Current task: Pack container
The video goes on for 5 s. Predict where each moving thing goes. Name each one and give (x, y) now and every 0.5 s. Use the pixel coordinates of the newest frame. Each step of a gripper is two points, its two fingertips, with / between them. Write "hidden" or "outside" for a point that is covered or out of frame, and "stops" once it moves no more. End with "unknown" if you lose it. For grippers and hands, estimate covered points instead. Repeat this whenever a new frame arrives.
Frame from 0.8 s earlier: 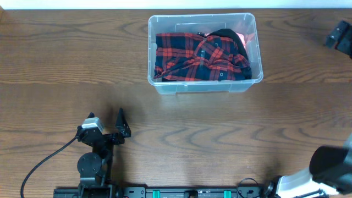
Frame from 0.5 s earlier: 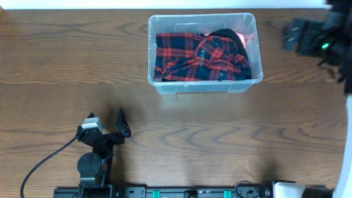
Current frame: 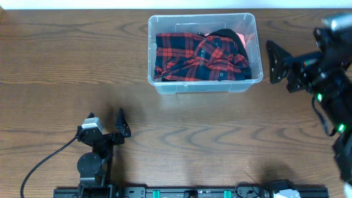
robot's right gripper: (268, 39)/(312, 28) (263, 87)/(299, 81) (251, 110)/(281, 104) (252, 112)/(281, 109) stops

